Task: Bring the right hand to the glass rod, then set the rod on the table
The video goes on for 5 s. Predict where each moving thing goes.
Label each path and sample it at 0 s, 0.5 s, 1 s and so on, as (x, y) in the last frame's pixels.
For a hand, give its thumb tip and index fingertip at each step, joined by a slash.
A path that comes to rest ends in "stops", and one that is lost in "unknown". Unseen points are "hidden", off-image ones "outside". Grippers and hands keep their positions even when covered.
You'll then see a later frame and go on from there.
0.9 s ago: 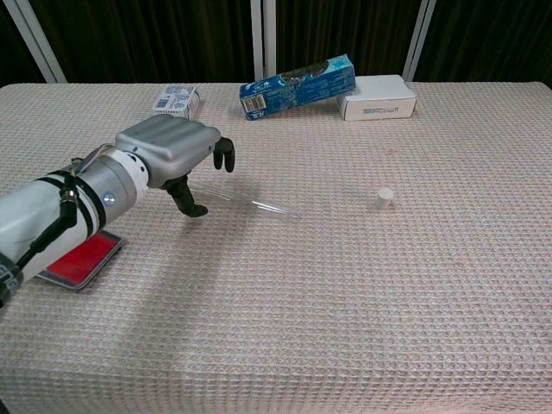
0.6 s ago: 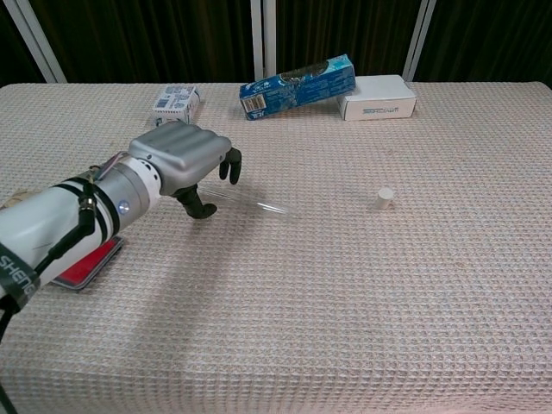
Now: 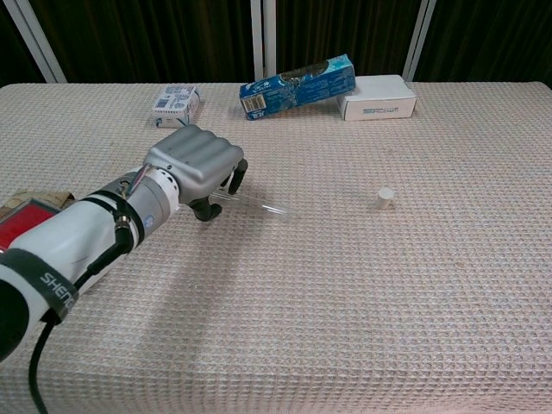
clear glass tube: (234, 199) (233, 188) (216, 157) (196, 139) (187, 142) (182, 147) (181, 150) (179, 149) (195, 136) (239, 112) (264, 103)
white stopper: (384, 198) (384, 198) (384, 198) (384, 198) (384, 198) (384, 198) (384, 199) (384, 191) (396, 105) (376, 16) (347, 8)
left robot hand: (220, 208)/(231, 193) (224, 196)/(231, 183) (209, 167)/(214, 154) (189, 150)/(193, 137) (180, 153)/(184, 140) (177, 158)/(181, 145) (176, 160)/(179, 148) (175, 160)/(178, 148) (189, 148)/(193, 136) (232, 128)/(236, 116) (259, 121)/(261, 107)
right robot hand: outside outside outside (480, 203)/(434, 139) (436, 206)/(401, 162) (402, 202)/(379, 174) (396, 201)/(383, 185) (392, 192)/(385, 180) (407, 106)/(400, 91) (391, 16)/(381, 11) (363, 4)/(353, 0)

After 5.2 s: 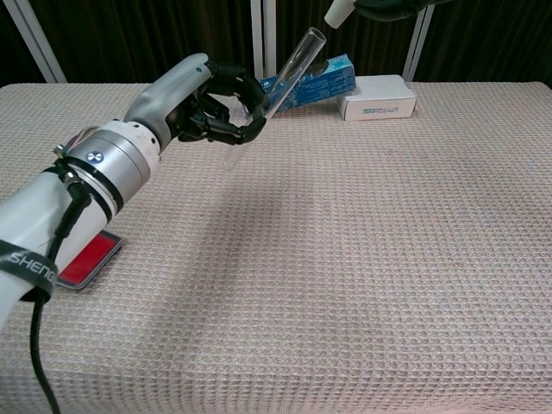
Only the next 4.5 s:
clear glass tube: (269, 103) (272, 99) (273, 97) (269, 95) (267, 93) (241, 108) (219, 154) (244, 179) stops
white stopper: (340, 11) (333, 16) (322, 20) (314, 19) (316, 21) (297, 54) (281, 139) (305, 190) stops
left robot hand: (264, 120)/(267, 106) (266, 117)/(268, 104) (266, 113)/(269, 100) (263, 111)/(266, 97) (260, 110)/(263, 97) (234, 124)/(239, 111) (210, 164)/(215, 152) (233, 182)/(239, 170) (210, 176)/(231, 125) outside
right robot hand: (355, 6)/(346, 0) (347, 12)/(339, 0) (336, 17)/(329, 0) (328, 17)/(321, 0) (328, 44)/(330, 0) (388, 20)/(390, 0) (534, 14)/(548, 0) outside outside outside

